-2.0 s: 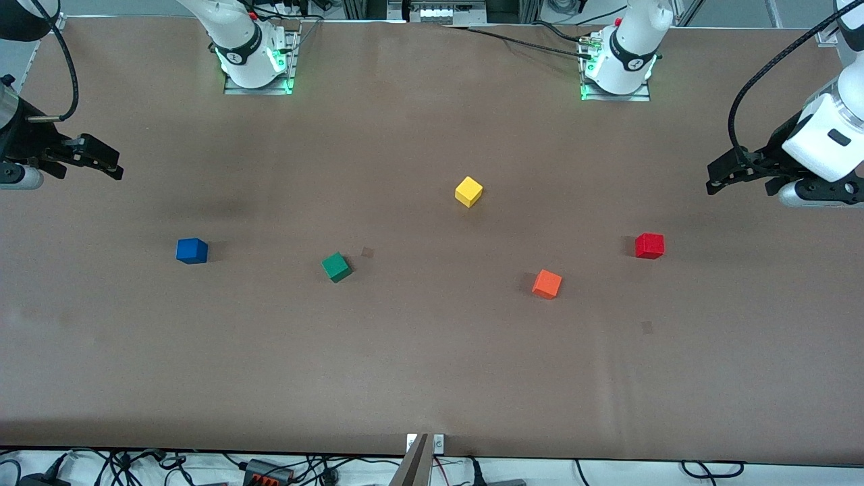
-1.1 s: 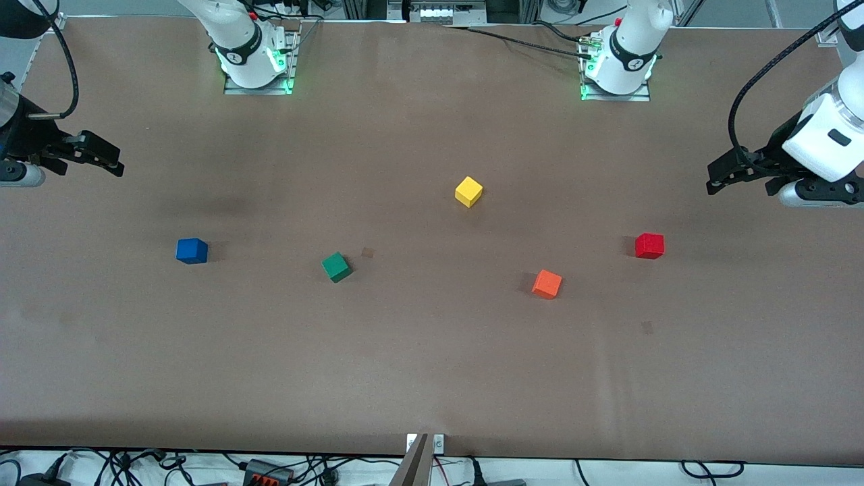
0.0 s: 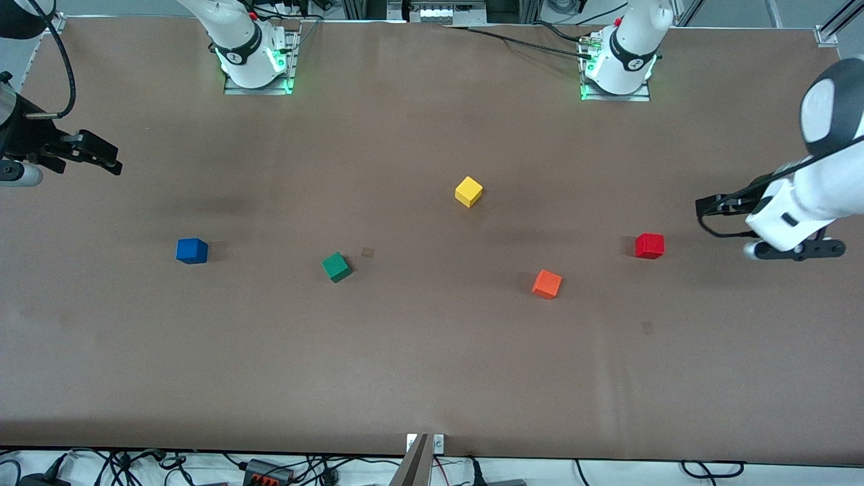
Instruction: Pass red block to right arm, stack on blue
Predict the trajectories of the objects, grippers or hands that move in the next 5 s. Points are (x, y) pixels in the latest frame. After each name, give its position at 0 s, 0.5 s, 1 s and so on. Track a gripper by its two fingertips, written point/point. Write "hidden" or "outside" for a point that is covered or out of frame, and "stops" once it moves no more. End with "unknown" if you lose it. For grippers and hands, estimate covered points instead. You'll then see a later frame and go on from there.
red block: (649, 246) (649, 246) (649, 246) (649, 246) (649, 246) (650, 247) (651, 248) (669, 254) (660, 257) (596, 246) (527, 247)
robot's left gripper: (699, 211)/(747, 209) (677, 228)/(722, 231) (657, 243)/(697, 247) (639, 246)/(675, 250) (640, 243)/(676, 247) (640, 241)/(668, 245) (642, 245)/(663, 248) (677, 247)/(699, 259) (654, 242)/(669, 261) (597, 225)/(601, 250) (536, 232)/(536, 261)
robot's right gripper: (65, 169)/(117, 170) (64, 168)/(115, 169) (56, 165)/(107, 168) (56, 166)/(107, 169) (56, 166)/(108, 169) (58, 166)/(110, 169) (59, 166)/(110, 169) (59, 166)/(110, 169) (104, 178)/(151, 177) (190, 201)/(218, 197) (218, 208)/(234, 195)

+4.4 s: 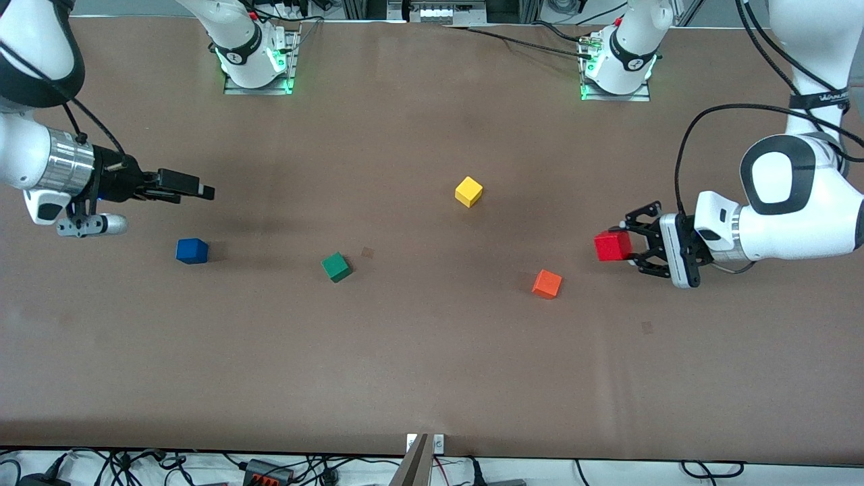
red block: (613, 246) (545, 247) (476, 248) (408, 248) (385, 235) (363, 221) (352, 215) stops
robot's left gripper: (611, 232)/(617, 256) (559, 229)/(559, 257) (470, 229)/(472, 258) (404, 239)/(411, 265) (373, 230)/(381, 257) (359, 216)/(366, 243) (349, 202)/(354, 229) (352, 206)/(358, 233) stops
robot's right gripper: (179, 198)/(210, 194) (212, 204)/(229, 194) (258, 211)/(260, 199) (291, 228)/(283, 220) (336, 226)/(334, 215) (341, 229)/(340, 219) (348, 235)/(346, 227) (349, 225)/(346, 218) (351, 223)/(349, 215) (359, 219)/(358, 213) (359, 219)/(358, 213)

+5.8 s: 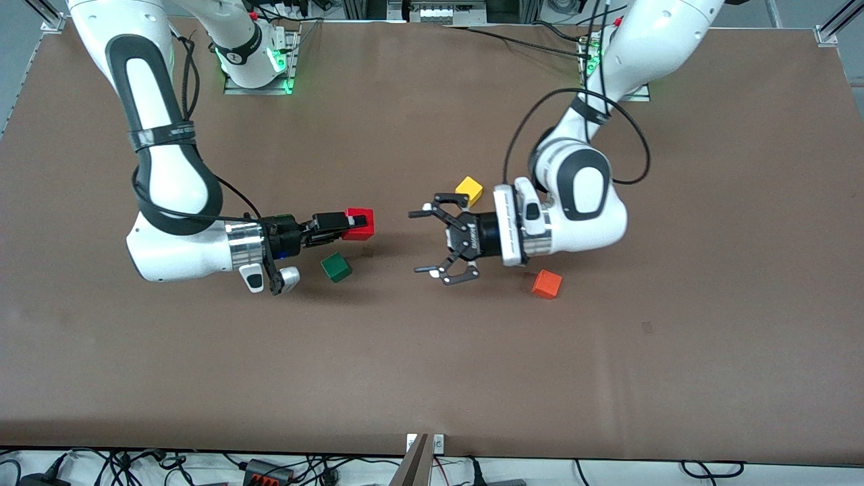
red block: (358, 224) (308, 234) (230, 246) (197, 250) (187, 248) stops
robot's left gripper: (410, 218)/(415, 269) (488, 230)/(487, 278) (551, 238)/(553, 281) (602, 228)/(620, 265) (646, 217)/(684, 243) (693, 204)/(746, 209) (718, 193)/(770, 190) (722, 184)/(776, 180) (718, 188)/(772, 185) (717, 191)/(772, 189) (711, 190)/(766, 189)
robot's right gripper: (356, 227)/(364, 220) (304, 239)/(319, 230) (219, 249)/(240, 242) (186, 250)/(208, 246) (173, 247)/(196, 244) (172, 245)/(194, 243) (171, 243)/(193, 241) (172, 246)/(194, 244) (161, 250)/(195, 247) (126, 252)/(171, 249) (98, 241)/(145, 242)

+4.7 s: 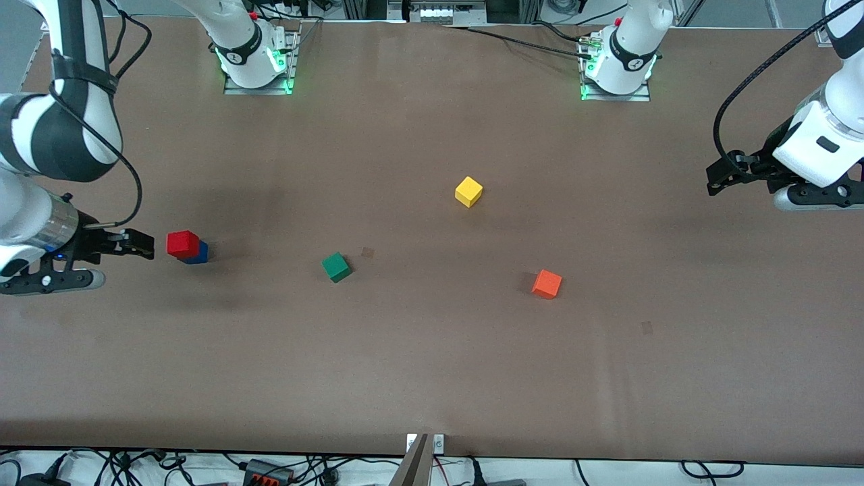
robot's right gripper: (101, 258)/(149, 254) (91, 232)/(139, 236) (84, 227)/(133, 231) (61, 221)/(113, 223) (51, 212)/(104, 215) (67, 190)/(117, 192) (63, 187)/(115, 190) stops

